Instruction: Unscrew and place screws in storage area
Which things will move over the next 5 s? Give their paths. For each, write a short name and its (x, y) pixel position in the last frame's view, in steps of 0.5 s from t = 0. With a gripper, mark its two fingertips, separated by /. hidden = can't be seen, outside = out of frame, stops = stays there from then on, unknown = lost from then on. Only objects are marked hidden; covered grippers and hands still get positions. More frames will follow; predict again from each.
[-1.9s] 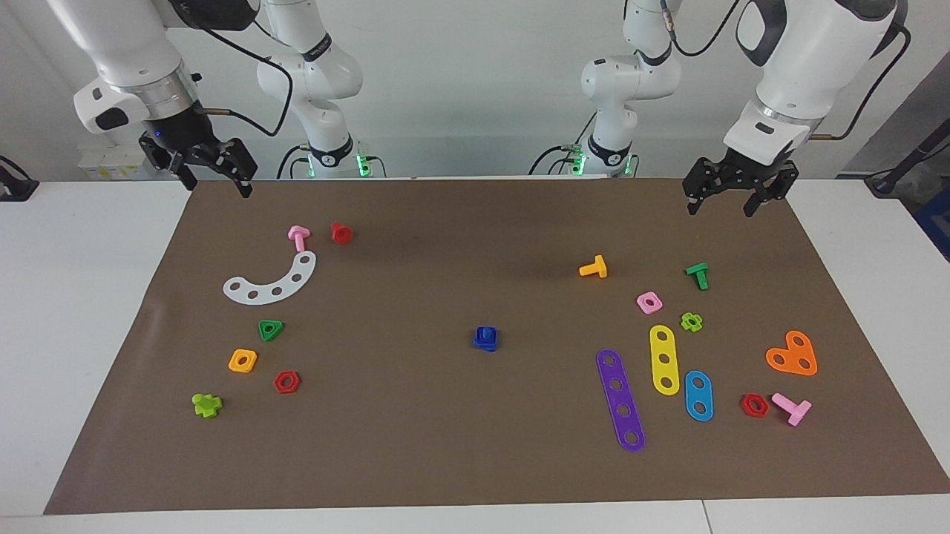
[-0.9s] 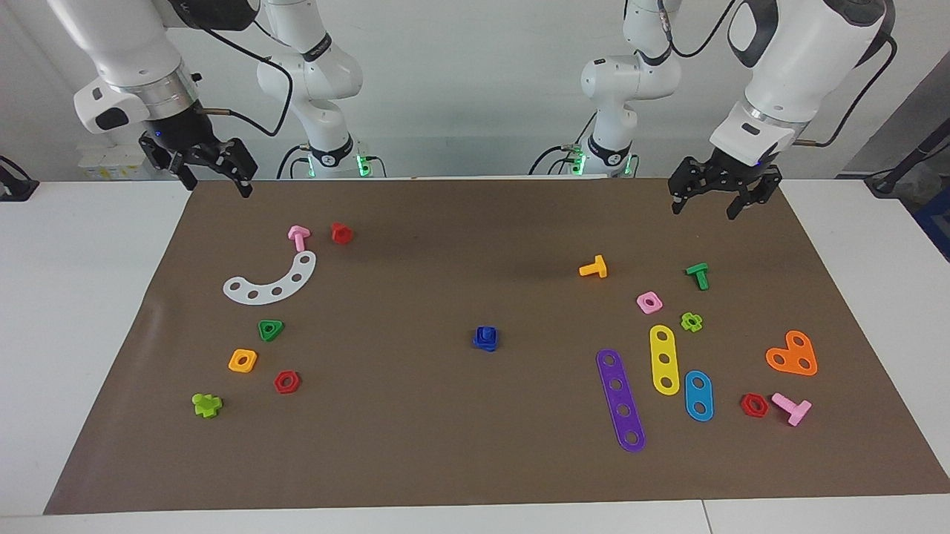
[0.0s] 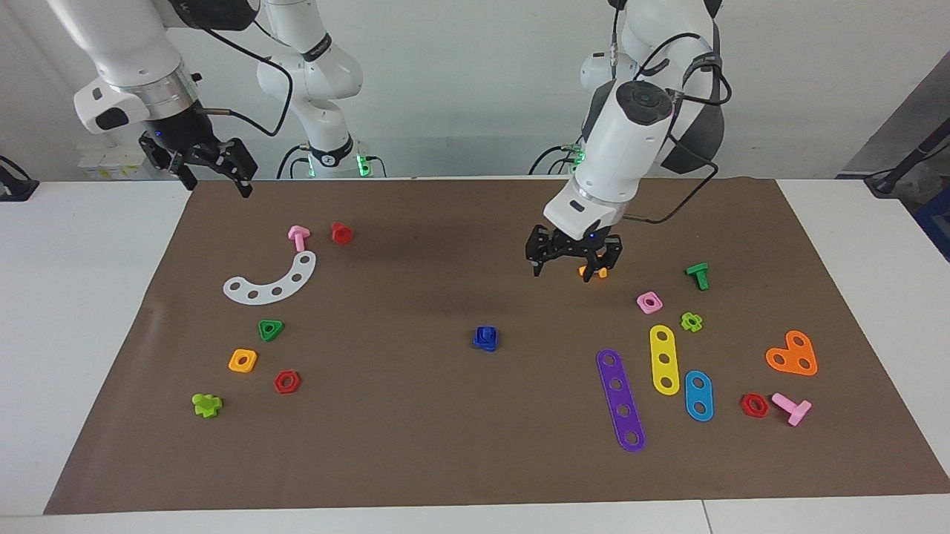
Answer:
blue square nut: (485, 335) (485, 335) (485, 335) (485, 335) (485, 335) (485, 335) (485, 335) (485, 334) (488, 334) (502, 336) (568, 354)
robot's left gripper: (538, 273)/(584, 278) (485, 306)/(526, 313) (480, 331)/(518, 339) (470, 330)/(508, 338) (470, 332)/(505, 340) (473, 332)/(505, 339) (474, 333)/(502, 339) (477, 334)/(497, 339) (478, 333)/(499, 337) (486, 331)/(507, 335) (557, 349)/(579, 349)

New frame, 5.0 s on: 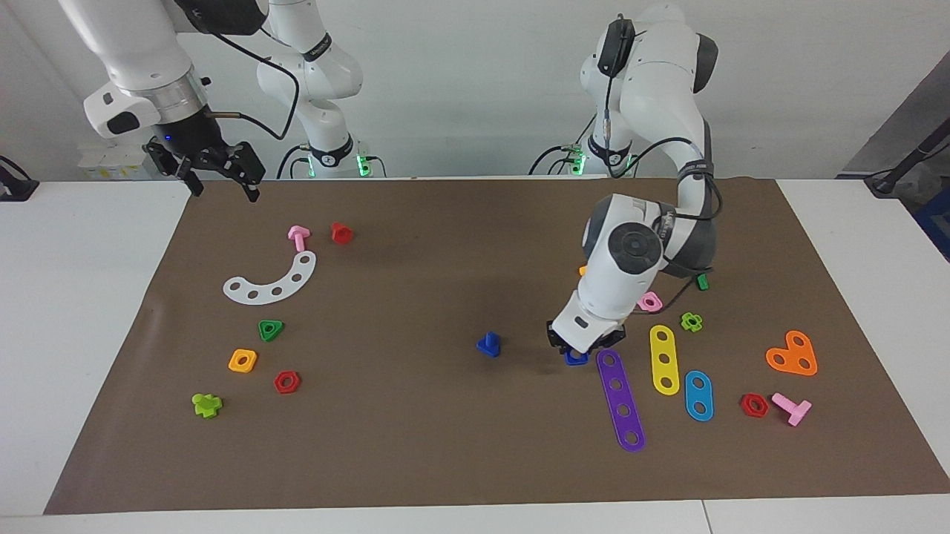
blue square nut: (576, 356) (616, 342) (616, 331) stops
blue screw: (488, 344) (488, 344) (488, 344) (488, 344) (488, 344) (488, 344) (488, 344) (478, 342) (367, 321) (308, 307) (299, 319)
robot's left gripper: (564, 350)/(586, 350) (609, 336)/(630, 339) (607, 327)/(627, 329) (603, 319)/(644, 325) (640, 294)/(687, 298) (699, 256)/(749, 254) (715, 232)/(767, 230) (708, 232)/(759, 230) stops
robot's right gripper: (201, 192)/(253, 198) (302, 242)/(353, 243) (422, 296)/(467, 298) (460, 331)/(501, 332) (473, 336)/(500, 336) (475, 342)/(501, 342) (479, 342)/(496, 342) (483, 343)/(492, 343) (357, 314)/(366, 314) (290, 302)/(299, 302) (295, 318)/(303, 318)

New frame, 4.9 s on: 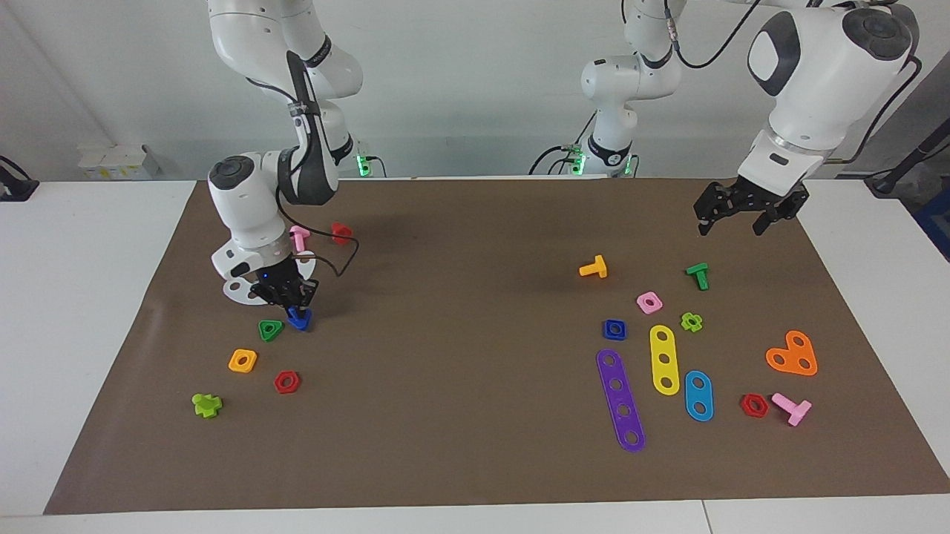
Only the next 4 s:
robot's right gripper: (293, 315)/(301, 315) (294, 323)/(305, 324) (236, 265)/(281, 267) (177, 186)/(227, 192) (173, 185)/(224, 191) (174, 185)/(225, 191) (177, 185)/(229, 191) (174, 185)/(226, 191) (192, 187)/(245, 191)

